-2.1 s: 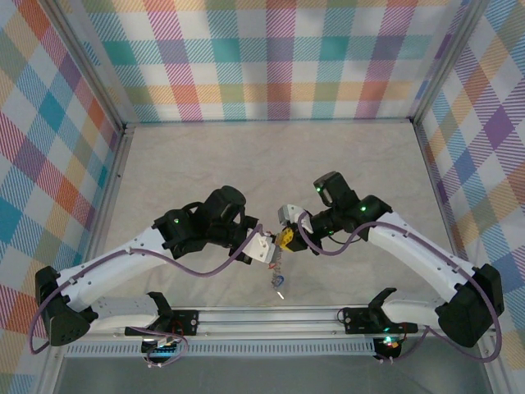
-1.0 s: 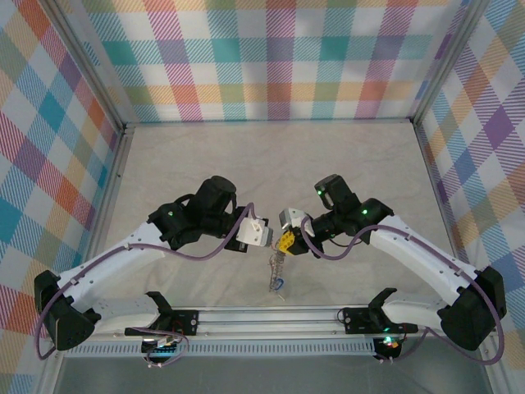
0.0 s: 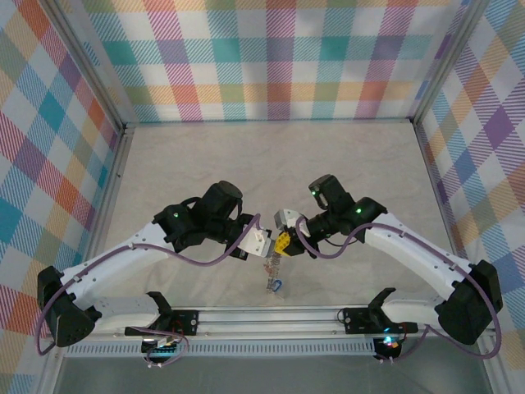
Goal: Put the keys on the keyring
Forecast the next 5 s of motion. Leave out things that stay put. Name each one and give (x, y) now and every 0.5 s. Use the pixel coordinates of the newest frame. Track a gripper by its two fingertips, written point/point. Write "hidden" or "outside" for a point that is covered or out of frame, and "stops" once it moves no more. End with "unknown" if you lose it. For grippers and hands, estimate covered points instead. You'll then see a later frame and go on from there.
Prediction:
large metal keyring: (272, 266) (272, 266) (274, 261) (276, 254) (278, 248) (278, 247) (277, 245) (276, 245) (275, 245) (271, 244) (267, 246)
key with blue tag: (277, 289) (276, 287) (277, 285) (281, 281) (285, 274) (285, 275) (285, 277) (281, 272) (277, 268) (274, 266) (271, 271)
key with red tag: (267, 267) (268, 265) (270, 265) (273, 263) (276, 258) (277, 256) (277, 254) (275, 251) (273, 249) (271, 249) (265, 251)
robot's left gripper: (270, 245)/(270, 246) (271, 247)/(271, 247) (270, 245)/(270, 246) (270, 244)/(270, 244) (271, 238)/(271, 239) (273, 232)/(274, 245) (268, 210)/(272, 227) (272, 219)/(274, 231) (276, 227)/(276, 229) (271, 227)/(271, 227) (265, 233)/(265, 233)
robot's right gripper: (276, 250)/(276, 250) (276, 251)/(276, 251) (278, 246)/(278, 245) (277, 240)/(277, 240) (280, 233)/(280, 233) (281, 226)/(281, 226) (281, 227)/(281, 227) (281, 227)/(281, 227) (280, 228)/(280, 228) (281, 233)/(281, 228) (275, 234)/(275, 226)

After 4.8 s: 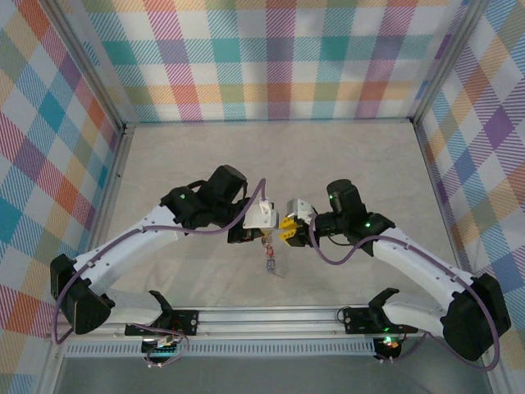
key with blue tag: (272, 268) (270, 277) (272, 277) (275, 277) (273, 274) stops
key with red tag: (269, 251) (259, 251) (261, 249) (263, 246) (264, 244) (262, 245) (259, 247) (256, 250) (257, 248) (258, 246) (259, 244)
robot's left gripper: (267, 231)/(267, 231) (265, 233)/(265, 233) (267, 230)/(267, 230) (264, 221)/(264, 229) (264, 220)/(265, 230) (267, 225)/(267, 226) (261, 228)/(261, 228) (261, 231)/(261, 232) (261, 231)/(261, 231) (260, 224)/(260, 232) (260, 225)/(261, 232)
robot's right gripper: (279, 237)/(279, 229) (271, 234)/(271, 227) (271, 235)/(271, 228) (270, 232)/(270, 232) (269, 225)/(269, 225) (268, 227)/(268, 227) (271, 235)/(271, 226) (267, 235)/(267, 227) (264, 234)/(264, 228) (265, 231)/(265, 231) (265, 226)/(265, 226)

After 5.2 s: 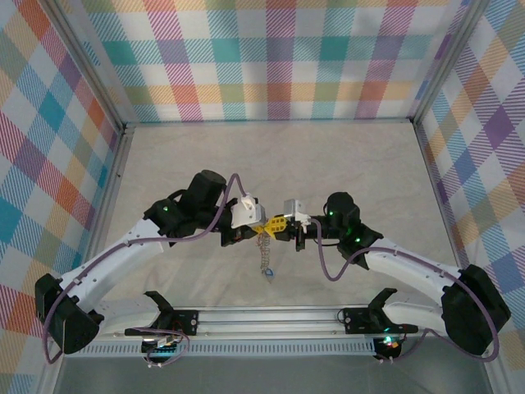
large metal keyring: (264, 246) (255, 246) stops
key with blue tag: (269, 275) (259, 274) (254, 279) (254, 280) (256, 277) (260, 275) (262, 277) (259, 277) (258, 275) (264, 273) (260, 274)
key with red tag: (260, 243) (250, 246) (246, 247) (246, 243) (248, 242) (251, 245) (250, 248) (249, 245) stops
robot's left gripper: (261, 228)/(261, 228) (252, 227)/(252, 227) (247, 230)/(247, 231) (247, 230)/(247, 230) (245, 219)/(247, 231) (252, 221)/(253, 229) (250, 220)/(251, 228) (249, 223)/(250, 232) (251, 228)/(251, 228) stops
robot's right gripper: (265, 228)/(265, 228) (259, 237)/(259, 230) (255, 232)/(255, 226) (253, 230)/(253, 230) (253, 226)/(253, 225) (255, 226)/(255, 226) (256, 229)/(256, 228) (258, 229)/(258, 229) (258, 231)/(258, 228) stops

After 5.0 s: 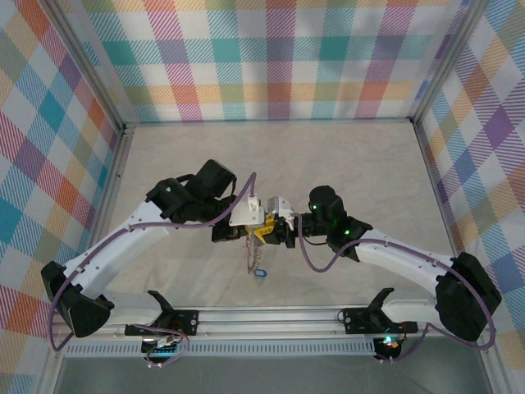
key with blue tag: (260, 274) (262, 277) (262, 275) (264, 273) (259, 273) (254, 270) (258, 279) (258, 285) (255, 275) (250, 270) (256, 270)

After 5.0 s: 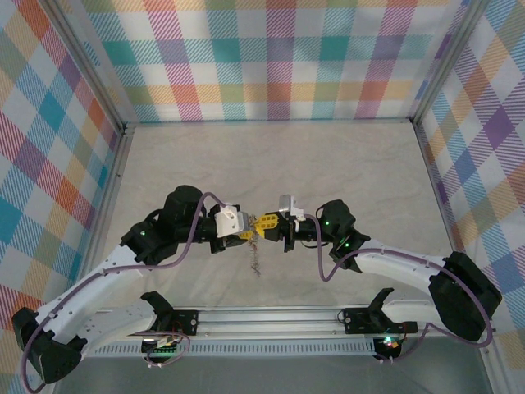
key with blue tag: (256, 270) (273, 268) (245, 273) (245, 278) (252, 276) (252, 270) (249, 266) (249, 269) (250, 271) (255, 269) (259, 269)
robot's left gripper: (250, 224)/(252, 233) (252, 226)/(252, 227) (251, 228)/(251, 229) (247, 232)/(247, 232) (253, 226)/(253, 227) (253, 224)/(253, 224) (251, 226)/(251, 226) (251, 225)/(251, 225) (254, 222)/(254, 223) stops

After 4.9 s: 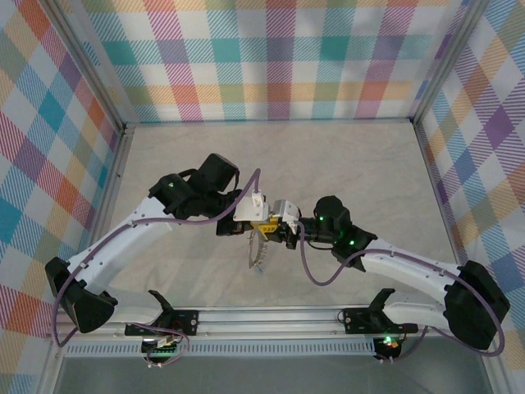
large metal keyring: (258, 245) (258, 244) (258, 243) (258, 244) (257, 247) (255, 249) (256, 249) (256, 249) (254, 249) (250, 247) (249, 257)
key with blue tag: (258, 269) (260, 269) (261, 268) (261, 269) (260, 273) (259, 277) (260, 278) (262, 277) (261, 275) (259, 275) (255, 287)
key with red tag: (251, 235) (251, 234) (250, 234) (249, 235) (247, 238) (245, 242) (246, 242) (248, 240) (244, 243) (242, 239) (243, 248)
robot's left gripper: (256, 224)/(256, 224) (256, 225)/(256, 226) (253, 224)/(253, 227) (252, 224)/(252, 224) (250, 231)/(249, 231) (250, 230)/(250, 230) (251, 229)/(251, 229) (250, 229)/(250, 229) (249, 228)/(249, 229) (243, 227)/(243, 227) (246, 222)/(247, 231)
robot's right gripper: (259, 228)/(260, 223) (258, 226)/(258, 226) (258, 226)/(258, 225) (259, 230)/(260, 222) (256, 233)/(257, 224) (255, 233)/(256, 228) (254, 230)/(254, 229) (253, 231)/(254, 225) (251, 230)/(252, 225) (247, 228)/(247, 228) (251, 237)/(251, 237)

